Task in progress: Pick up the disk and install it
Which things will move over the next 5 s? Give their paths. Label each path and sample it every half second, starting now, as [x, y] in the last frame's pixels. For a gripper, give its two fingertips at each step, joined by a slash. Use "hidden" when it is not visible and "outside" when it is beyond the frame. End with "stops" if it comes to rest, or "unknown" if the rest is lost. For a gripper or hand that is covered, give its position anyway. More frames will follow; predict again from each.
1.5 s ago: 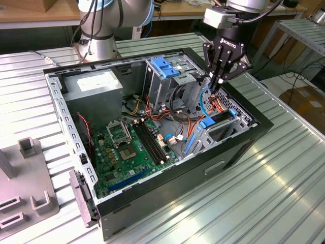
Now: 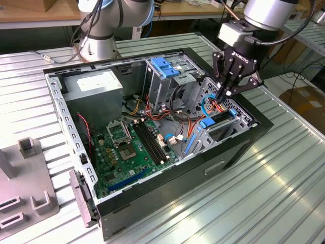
gripper: [220, 97]/[222, 99] [219, 98]/[221, 100] [220, 103]/[221, 105] [221, 105]/[223, 107] [221, 106]/[223, 108] [221, 107]/[223, 109] [222, 109]/[224, 111] stops

